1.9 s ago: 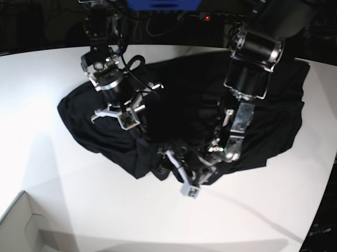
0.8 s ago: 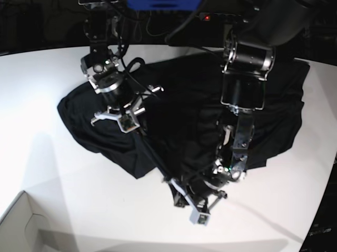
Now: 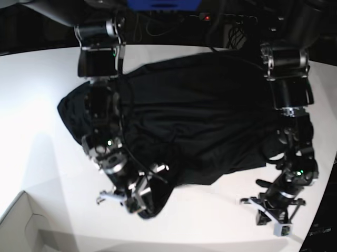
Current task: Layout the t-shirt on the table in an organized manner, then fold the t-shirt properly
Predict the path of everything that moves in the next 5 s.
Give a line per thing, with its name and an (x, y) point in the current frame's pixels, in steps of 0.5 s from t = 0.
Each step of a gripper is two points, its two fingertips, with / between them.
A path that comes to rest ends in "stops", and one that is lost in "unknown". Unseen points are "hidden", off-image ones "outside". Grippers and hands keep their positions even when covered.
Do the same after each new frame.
robot's left gripper: (254, 221)/(254, 221) (253, 208)/(253, 208) (218, 169)/(199, 167) (205, 164)/(187, 165) (190, 166)/(177, 166) (206, 194)/(206, 194) (263, 226)/(262, 226) (297, 182)/(296, 182) (299, 160)/(299, 161) (318, 157)/(305, 163) (294, 136)/(281, 141)
robot's right gripper: (148, 208)/(146, 209) (162, 222)/(159, 223) (152, 204)/(149, 206) (149, 194)/(146, 195) (149, 189)/(146, 191) (145, 188)/(142, 189) (163, 179)/(143, 193) (133, 167)/(113, 175) (126, 175)/(126, 176) (115, 169)/(115, 170) (76, 174)/(76, 174)

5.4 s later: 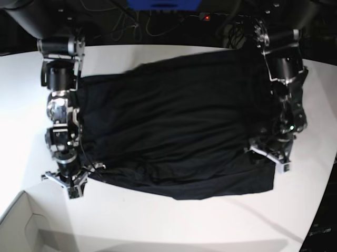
black long-sleeved t-shirt: (186, 125) (183, 125) (182, 126) (181, 127) (175, 129) (172, 130) (165, 131) (162, 134) (161, 134) stops
robot's left gripper: (265, 157)/(252, 160) (283, 172)/(270, 177) (290, 175)/(278, 180) (278, 172)/(265, 175) (259, 168)/(246, 170) (262, 207)/(248, 209) (269, 170)/(255, 172) (277, 142)/(262, 145) (267, 100)/(253, 104) (280, 121)/(267, 125) (287, 138)/(271, 141)
robot's right gripper: (79, 194)/(79, 194) (97, 159)/(96, 159) (118, 144)/(117, 144) (109, 160)/(108, 161) (88, 171)/(87, 171) (87, 122)/(86, 122) (67, 119)/(67, 119) (63, 129)/(62, 129) (82, 124)/(82, 124) (101, 89)/(101, 89) (138, 57)/(121, 67)

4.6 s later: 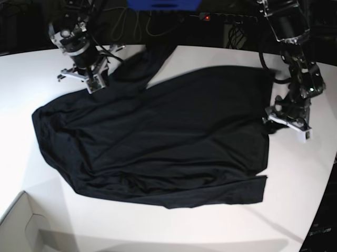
black long-sleeved t-shirt: (160, 135) (160, 135) (160, 135) (161, 137) (163, 139) (164, 139) stops
robot's left gripper: (280, 126)/(268, 130) (283, 130)/(268, 133) (276, 102)/(262, 104) (259, 89)/(248, 89) (208, 90)/(192, 82) (174, 83)/(155, 66) (177, 69)/(177, 69) (200, 79)/(200, 79) (166, 64)/(155, 51) (156, 73)/(143, 59) (147, 63)/(147, 63)
robot's right gripper: (105, 84)/(104, 84) (143, 51)/(125, 62) (163, 46)/(146, 58) (156, 70)/(154, 71) (151, 141)/(149, 142) (150, 162)/(149, 164) (149, 160)/(148, 161) (150, 155)/(148, 156) (149, 170)/(147, 172) (149, 170)/(147, 172) (150, 165)/(148, 166)

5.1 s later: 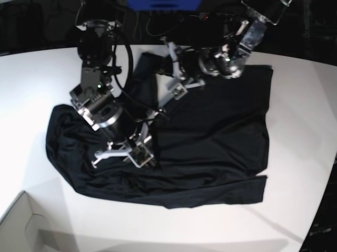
black long-sleeved t-shirt: (165, 141) (166, 142) (166, 143) (166, 142) (164, 141) (161, 139) (158, 134) (157, 131) stops
robot's left gripper: (157, 67)/(157, 66) (207, 78)/(207, 77) (284, 90)/(283, 90) (300, 95)/(299, 95) (294, 89)/(293, 89) (291, 81)/(290, 81) (260, 60)/(259, 60) (260, 55)/(259, 55) (260, 55)/(259, 54) (261, 59)/(260, 58) (260, 58)/(260, 58)
robot's right gripper: (149, 163)/(147, 165) (151, 141)/(149, 143) (154, 102)/(148, 106) (125, 112)/(107, 122) (98, 106)/(82, 113) (55, 107)/(54, 107) (41, 97)/(40, 97) (40, 96)/(39, 96) (43, 85)/(40, 86) (56, 89)/(39, 91) (80, 78)/(64, 81)

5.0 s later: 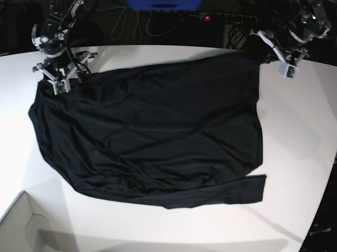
black long-sleeved t-shirt: (156, 130) (156, 130) (157, 133) (158, 135) (158, 135) (158, 135) (158, 135) (159, 134) (162, 131) (163, 130) (166, 131)
robot's left gripper: (260, 58)/(260, 58) (260, 59)/(259, 59) (261, 69)/(260, 68) (261, 70)/(260, 69) (258, 66)/(257, 65) (267, 65)/(249, 60) (256, 71)/(240, 68) (240, 73)/(238, 73) (279, 84)/(277, 84) (279, 81)/(278, 81) (278, 74)/(276, 74)
robot's right gripper: (80, 78)/(64, 81) (63, 84)/(62, 84) (59, 107)/(59, 107) (69, 130)/(68, 130) (69, 127)/(69, 127) (71, 125)/(70, 125) (74, 119)/(74, 119) (75, 119)/(74, 119) (84, 97)/(83, 97) (87, 93)/(86, 93) (84, 114)/(84, 114)

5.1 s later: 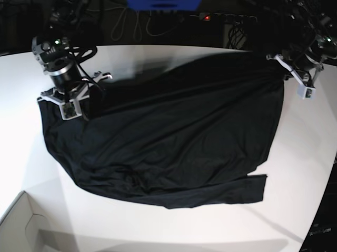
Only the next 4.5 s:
robot's left gripper: (279, 75)/(278, 75) (281, 75)/(279, 75) (283, 75)/(281, 75) (283, 75)/(281, 74) (282, 75)/(280, 75) (282, 76)/(280, 75) (282, 79)/(281, 79) (282, 79)/(280, 79) (282, 82)/(280, 82) (282, 82)/(280, 82)
robot's right gripper: (85, 117)/(84, 117) (93, 136)/(92, 137) (99, 137)/(98, 137) (108, 124)/(87, 132) (133, 89)/(114, 100) (141, 96)/(122, 107) (133, 99)/(126, 103) (128, 107)/(128, 107) (131, 96)/(120, 103) (133, 94)/(121, 102)

